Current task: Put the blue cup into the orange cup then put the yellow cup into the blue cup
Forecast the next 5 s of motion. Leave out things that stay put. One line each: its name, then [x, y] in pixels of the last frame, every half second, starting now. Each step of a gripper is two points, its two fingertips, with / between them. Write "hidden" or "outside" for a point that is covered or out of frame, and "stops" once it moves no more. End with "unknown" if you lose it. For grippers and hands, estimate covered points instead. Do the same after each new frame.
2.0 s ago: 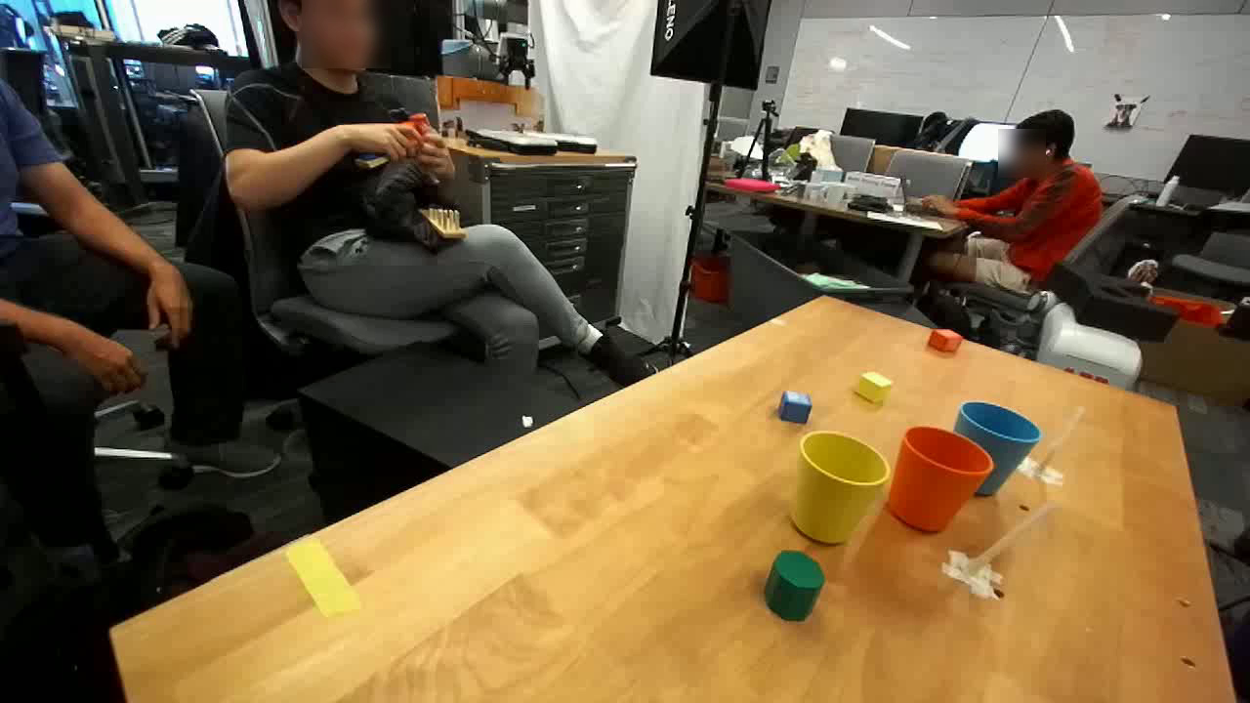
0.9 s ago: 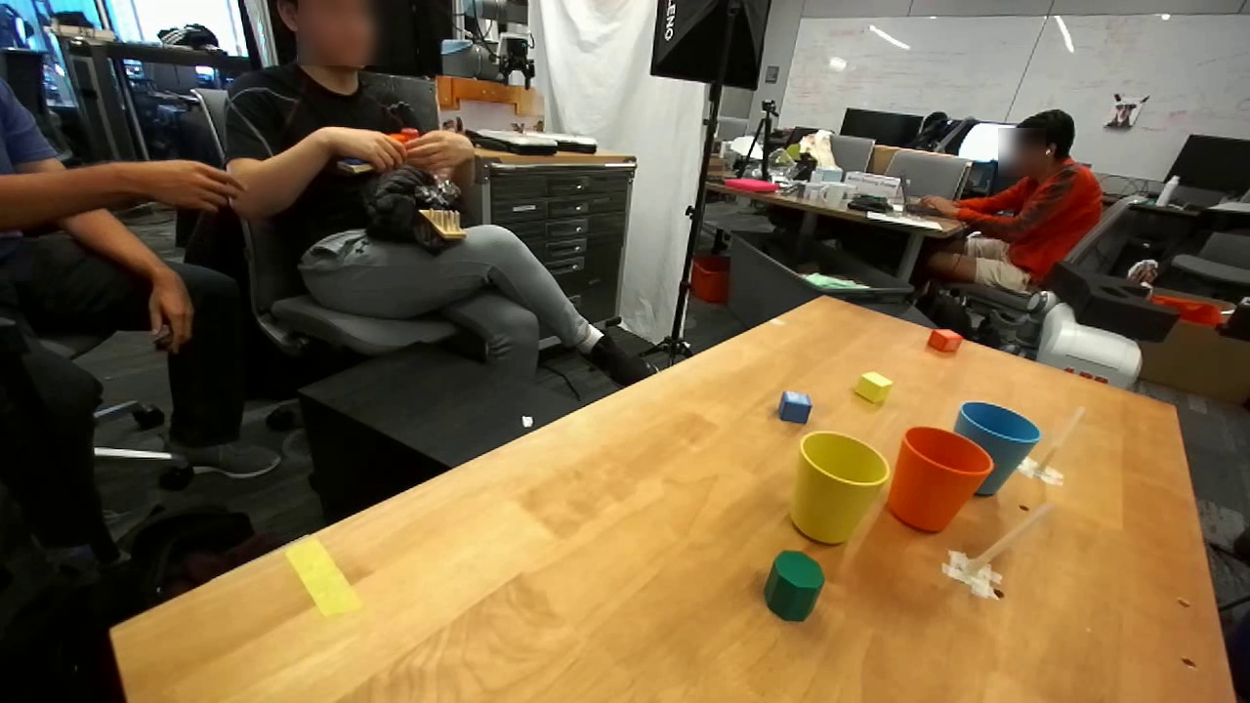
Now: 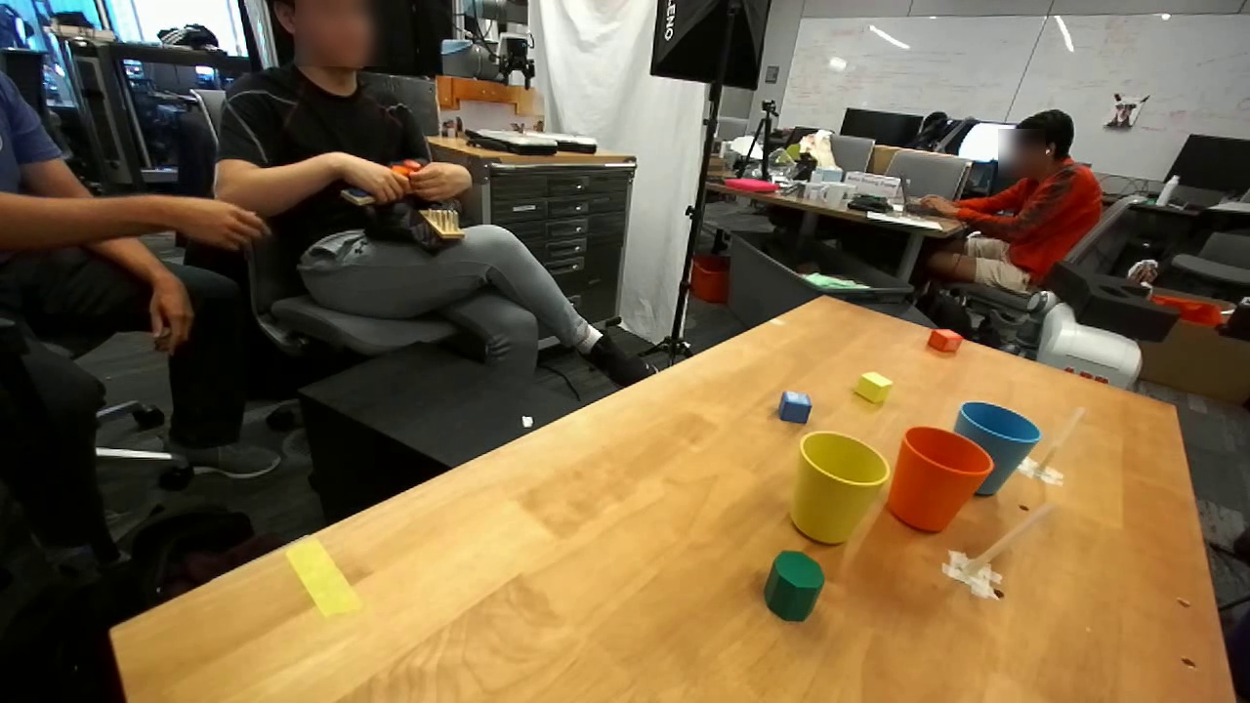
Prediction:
gripper: outside outside [1187, 227]/[1164, 190] [1035, 266]/[976, 241] [981, 325]/[917, 309] [985, 351]/[917, 341] [994, 376]/[924, 370] [998, 402]/[927, 399] [999, 419]/[930, 417] [981, 434]/[948, 434] [967, 436]/[964, 436]

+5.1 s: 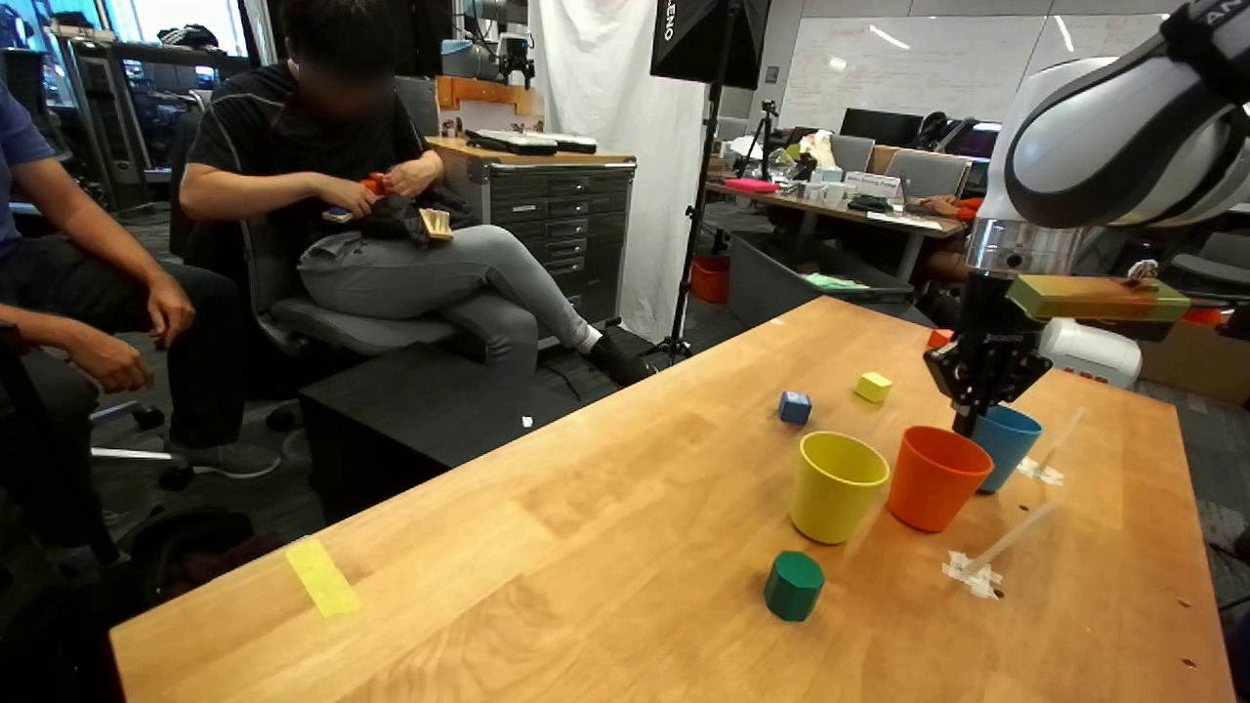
blue cup: [994, 447] [985, 427] [974, 386] [978, 377] [989, 394] [989, 414] [975, 428] [958, 442] [943, 455] stops
gripper: [967, 435]/[963, 435] [962, 414]/[959, 414] [955, 372]/[951, 372] [956, 353]/[952, 353] [977, 376]/[973, 376] [978, 402]/[975, 401] [954, 413]/[951, 413] [948, 440]/[928, 440] [963, 438]/[909, 438] [960, 425]/[898, 420] [958, 409]/[895, 395]

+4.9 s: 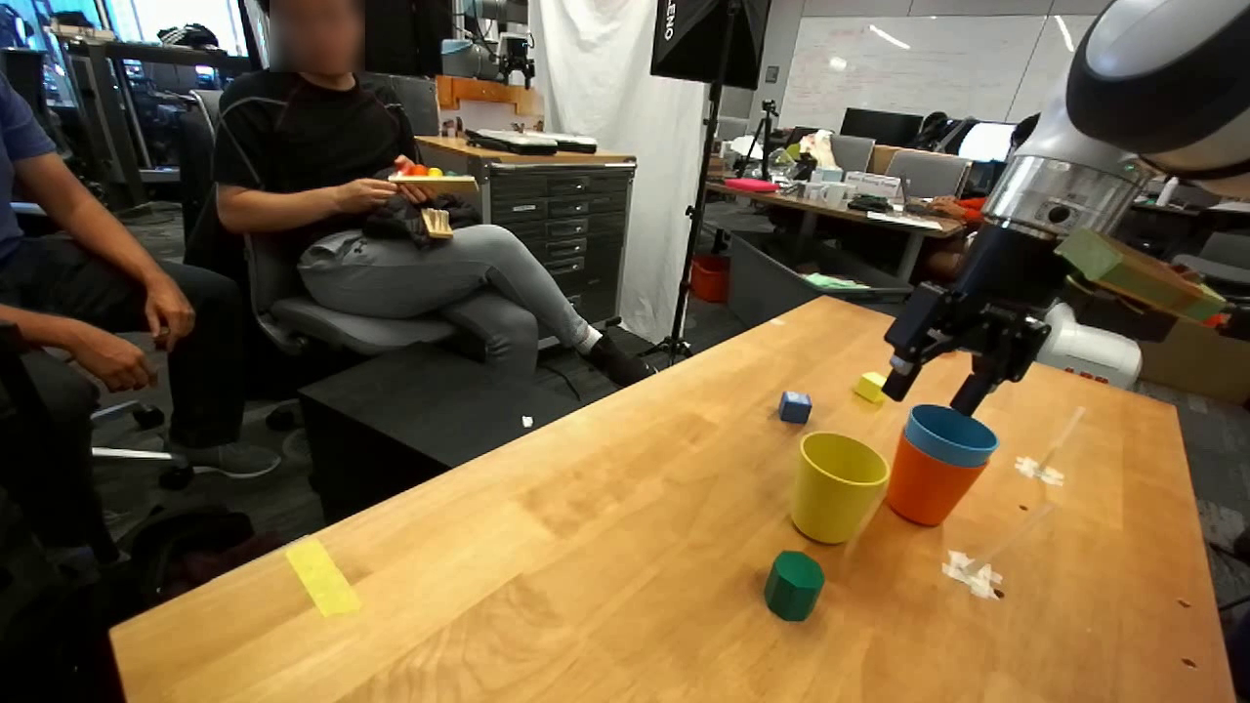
gripper: [957, 414]/[894, 401] [954, 343]/[891, 317] [918, 281]/[857, 249] [887, 306]/[820, 274] [860, 352]/[787, 322] [849, 401]/[773, 383] [842, 434]/[767, 429] [842, 451]/[768, 452] [830, 473]/[784, 477] [808, 485]/[802, 485] [813, 479]/[809, 480]

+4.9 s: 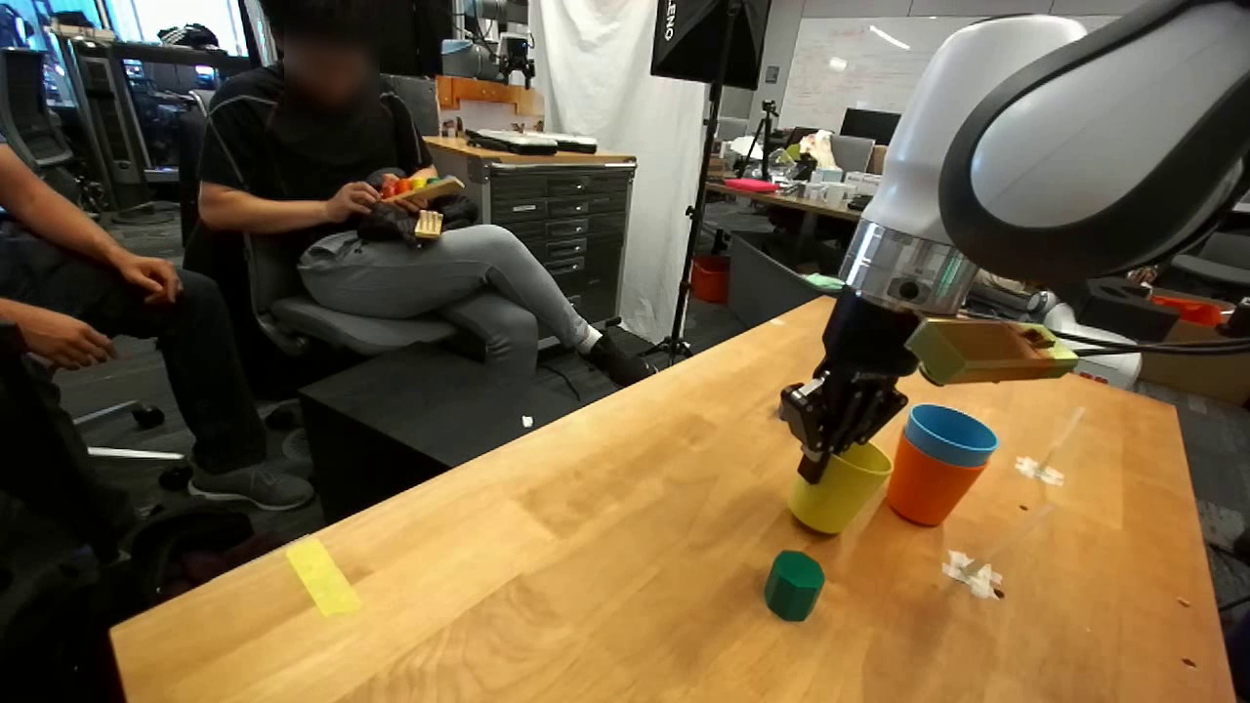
yellow cup: [840, 482] [876, 486] [918, 482] [963, 468] [1024, 417] [1086, 281] [1068, 201] [1028, 241] [1000, 260] [998, 292] [1002, 332]
gripper: [812, 479]/[808, 479] [845, 491]/[841, 492] [897, 485]/[895, 487] [947, 482]/[945, 484] [1016, 432]/[1014, 434] [1078, 278]/[1077, 279] [1054, 191]/[1052, 191] [1011, 233]/[1008, 233] [985, 251]/[982, 251] [982, 284]/[979, 284] [986, 330]/[983, 330]

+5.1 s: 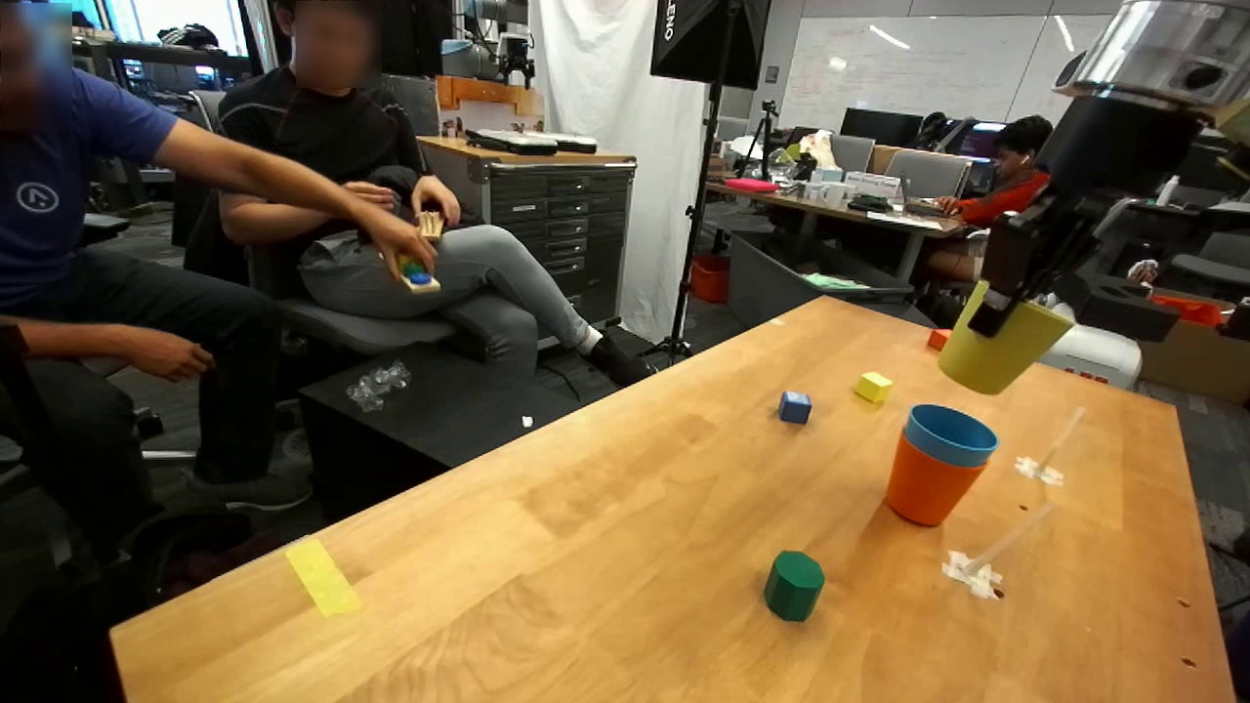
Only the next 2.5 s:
yellow cup: [1002, 338] [974, 379] [969, 412] [970, 427] [951, 439] [951, 441]
gripper: [984, 335]/[981, 335] [956, 375]/[954, 376] [954, 408]/[951, 409] [955, 427]/[952, 428] [958, 430]/[934, 437] [969, 409]/[926, 420]

